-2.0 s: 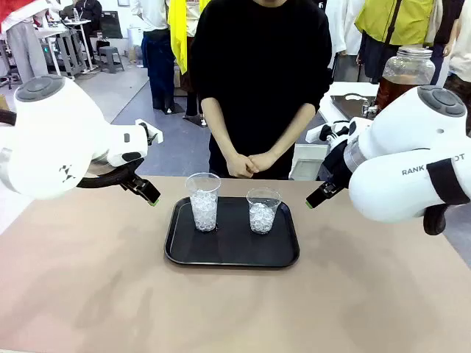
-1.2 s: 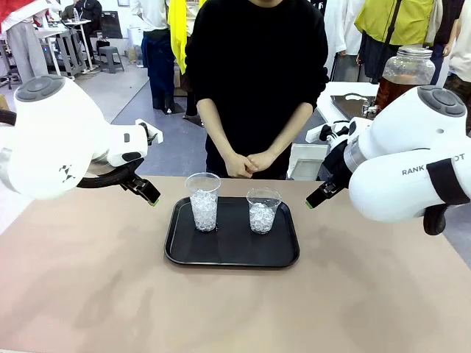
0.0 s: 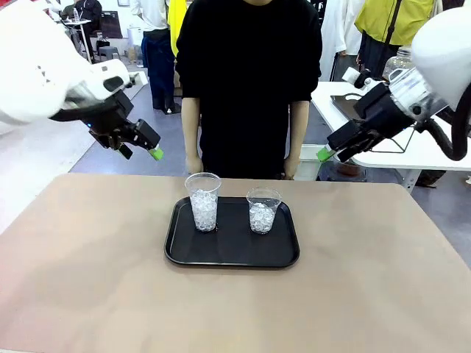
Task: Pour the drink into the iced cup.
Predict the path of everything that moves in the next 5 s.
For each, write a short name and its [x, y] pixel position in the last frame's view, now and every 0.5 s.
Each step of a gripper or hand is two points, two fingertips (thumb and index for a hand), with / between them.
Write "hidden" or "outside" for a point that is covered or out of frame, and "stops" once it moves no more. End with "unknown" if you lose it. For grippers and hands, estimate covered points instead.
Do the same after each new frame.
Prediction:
hand on the left: [202, 173]/[197, 178] [202, 171]/[197, 176] [202, 172]/[198, 177] [202, 172]/[197, 177] [202, 172]/[197, 177] [203, 173]/[199, 178] [205, 174]/[200, 179] [185, 147]/[181, 154] [237, 137]/[247, 150] [255, 161]/[264, 180] [258, 166]/[266, 188]
robot's left gripper: [159, 157]/[132, 155] [158, 149]/[134, 156] [157, 153]/[133, 159] [154, 150]/[132, 162] [143, 138]/[130, 162] [142, 141]/[136, 168] [139, 136]/[135, 166] stops
robot's right gripper: [339, 160]/[318, 158] [338, 166]/[324, 152] [338, 168]/[324, 154] [330, 167]/[319, 144] [331, 163]/[328, 130] [325, 168]/[326, 134] [327, 162]/[329, 127] stops

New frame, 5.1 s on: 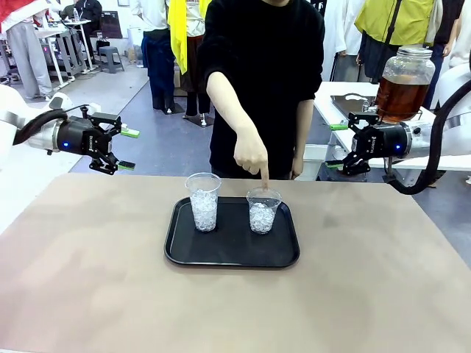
robot's right gripper: [326, 164]/[329, 129] [326, 159]/[332, 128] [327, 151]/[334, 136] [327, 153]/[333, 139] [324, 148]/[330, 146] [313, 163]/[318, 176] [302, 180]/[307, 197] [303, 181]/[308, 197] [297, 185]/[301, 202] [286, 192]/[290, 210] [282, 200]/[286, 218]

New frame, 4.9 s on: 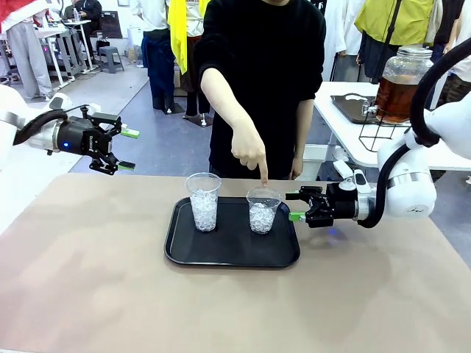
short clear plastic cup with ice: [263, 210] [263, 210] [263, 210] [262, 210] [260, 210] [259, 210] [258, 210] [256, 210] [259, 195] [269, 156] [270, 146]
hand on the left: [256, 163]/[265, 185] [252, 160]/[262, 182] [235, 143]/[237, 156] [218, 142]/[216, 148] [210, 158]/[206, 164] [206, 166]/[202, 172] [209, 166]/[205, 172] stops
robot's right gripper: [284, 198]/[288, 216] [276, 203]/[281, 221] [273, 202]/[277, 220] [267, 203]/[272, 221] [260, 204]/[264, 221] [255, 202]/[257, 218] [250, 203]/[251, 219] [246, 205]/[247, 216] [250, 191]/[251, 201] [259, 146]/[262, 153] [260, 139]/[262, 146]

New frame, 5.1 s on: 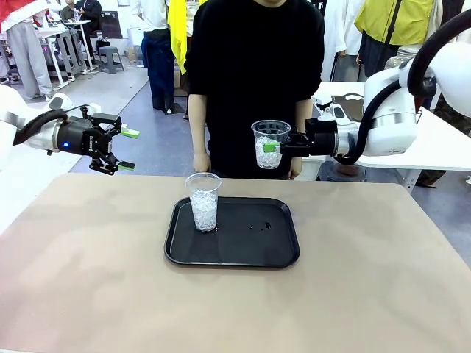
hand on the left: [210, 167]/[206, 173] [212, 164]/[208, 172] [262, 109]/[244, 122] [287, 111]/[260, 118] [292, 123]/[268, 125] [291, 124]/[268, 127] [289, 125]/[267, 129] [288, 126]/[267, 130] [285, 126]/[265, 130] [280, 125]/[260, 128] [279, 124]/[260, 127]
robot's right gripper: [260, 139]/[262, 146] [260, 139]/[262, 146] [260, 139]/[262, 146] [260, 139]/[262, 146] [260, 139]/[262, 146] [260, 139]/[262, 146] [260, 139]/[262, 146] [262, 139]/[265, 148] [281, 148]/[285, 157] [307, 164]/[314, 180] [318, 169]/[327, 186]

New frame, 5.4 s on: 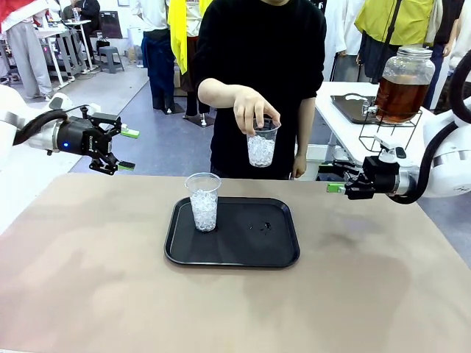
short clear plastic cup with ice: [262, 142] [260, 146] [268, 150] [295, 142] [331, 127] [340, 123] [349, 125] [356, 127] stops
hand on the left: [279, 124]/[261, 126] [277, 129]/[261, 132] [282, 130]/[274, 136] [310, 124]/[305, 130] [352, 110]/[347, 117] [365, 105]/[359, 114] [371, 97]/[369, 104] [373, 94]/[374, 99] [375, 96]/[375, 101] stops
hand on the right: [294, 173]/[296, 177] [290, 171]/[292, 176] [285, 167]/[287, 172] [289, 154]/[288, 161] [318, 130]/[316, 138] [333, 121]/[338, 120] [344, 123]/[352, 113] [350, 127]/[358, 114] stops

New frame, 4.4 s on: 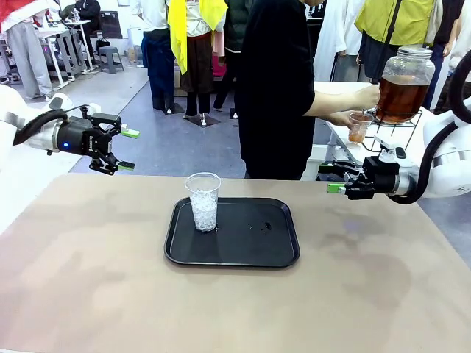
short clear plastic cup with ice: [359, 128] [359, 128] [358, 128] [358, 128] [359, 127] [357, 127] [353, 111] [350, 91] [353, 89] [359, 96] [359, 96]
hand on the left: [378, 96]/[376, 102] [378, 96]/[376, 102] [378, 96]/[377, 102] [378, 95]/[377, 102] [374, 96]/[372, 102] [370, 92]/[373, 100] [352, 105]/[354, 113] [330, 122]/[331, 131] [318, 133]/[318, 141] [312, 137]/[313, 145] [313, 139]/[313, 146]
hand on the right: [352, 126]/[361, 115] [352, 126]/[361, 115] [352, 126]/[361, 115] [352, 126]/[361, 115] [353, 125]/[361, 114] [351, 124]/[359, 114] [350, 109]/[356, 99] [349, 89]/[354, 81] [354, 87]/[358, 81] [362, 95]/[365, 91] [358, 96]/[359, 88]

